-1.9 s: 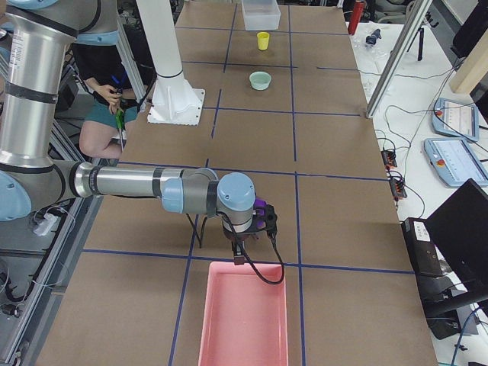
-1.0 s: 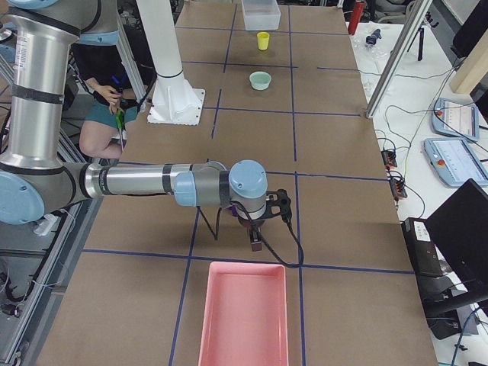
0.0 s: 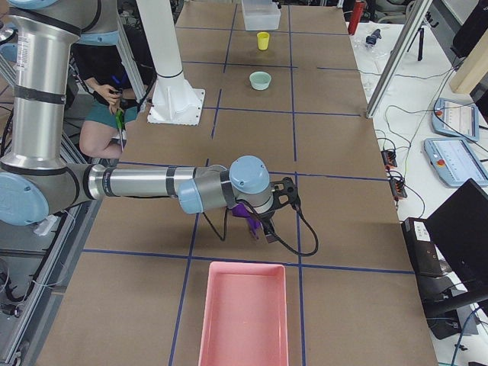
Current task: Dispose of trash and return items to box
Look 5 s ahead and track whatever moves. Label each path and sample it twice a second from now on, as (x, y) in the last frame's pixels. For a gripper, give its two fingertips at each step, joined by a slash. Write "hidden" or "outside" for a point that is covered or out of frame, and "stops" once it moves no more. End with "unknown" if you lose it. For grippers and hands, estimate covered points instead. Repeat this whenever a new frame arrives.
yellow cup: (263, 41) (263, 41) (263, 41) (264, 41) (265, 41) (267, 34) (268, 18) (268, 2) (266, 3) (261, 10) (258, 16)
robot's left gripper: (288, 7)/(280, 12) (274, 21)/(268, 27) (269, 28)/(265, 32) (267, 34)/(264, 38) (266, 39)/(266, 39) (268, 35)/(268, 35) (272, 13)/(272, 13) outside outside (265, 10)/(265, 10) (261, 14)/(260, 15)
robot's right gripper: (263, 211)/(272, 237) (260, 213)/(269, 239) (258, 215)/(266, 240) (256, 216)/(265, 241) stops

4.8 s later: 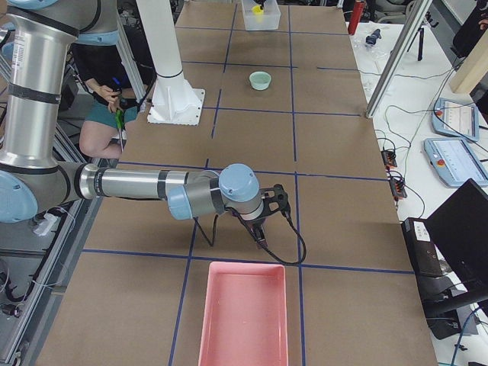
purple cloth: (246, 208) (246, 208) (246, 208) (246, 208) (246, 208) (247, 209) (253, 216) (259, 222) (260, 247) (253, 293) (244, 314)
robot's left gripper: (262, 13)/(262, 13) (264, 13)/(258, 15) (273, 4)/(264, 9) outside/(268, 6) outside/(270, 6) outside/(270, 5) outside/(270, 5) outside/(270, 5) stops
robot's right gripper: (255, 216)/(263, 242) (256, 215)/(264, 241) (263, 181)/(271, 205) (257, 165)/(268, 182) (243, 185)/(253, 201) (240, 197)/(249, 209) (250, 200)/(251, 201) (259, 209)/(260, 210) (267, 235)/(268, 235) (252, 298)/(253, 298) (239, 305)/(246, 312)

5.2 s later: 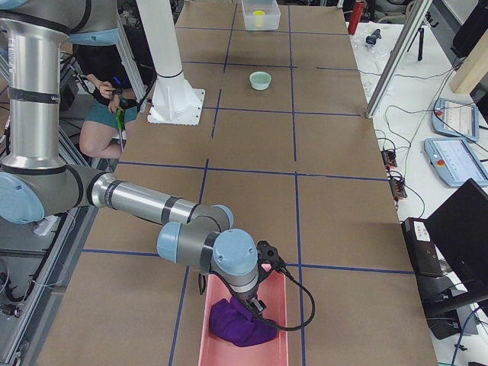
light green bowl: (260, 80) (260, 80) (260, 80) (260, 80) (260, 80) (260, 80) (260, 81) (259, 72) (265, 41) (269, 18) hidden
robot's left gripper: outside/(274, 4) (279, 11)/(272, 16) (269, 39)/(263, 44) (262, 64)/(260, 68) (262, 69)/(261, 73) (263, 72)/(262, 76) (261, 78)/(260, 80) (262, 68)/(262, 69) (270, 40)/(270, 41) (277, 5)/(277, 6) outside
robot's right gripper: (242, 291)/(254, 306) (253, 253)/(268, 279) (249, 250)/(264, 275) (247, 249)/(263, 275) (246, 250)/(262, 275) (246, 250)/(261, 275) (243, 252)/(259, 276) (241, 253)/(256, 278) stops

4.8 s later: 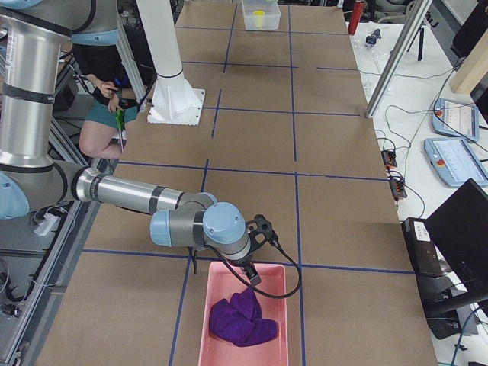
robot's left gripper: outside outside outside outside outside outside outside outside/(263, 0) stops
robot's right gripper: (239, 254)/(254, 278) (239, 253)/(254, 278) (240, 253)/(256, 278) (240, 253)/(256, 278) (242, 251)/(256, 276) (252, 230)/(259, 257) (254, 214)/(259, 240) (246, 212)/(248, 238) (241, 210)/(243, 236) (239, 217)/(241, 242) (238, 222)/(240, 248)

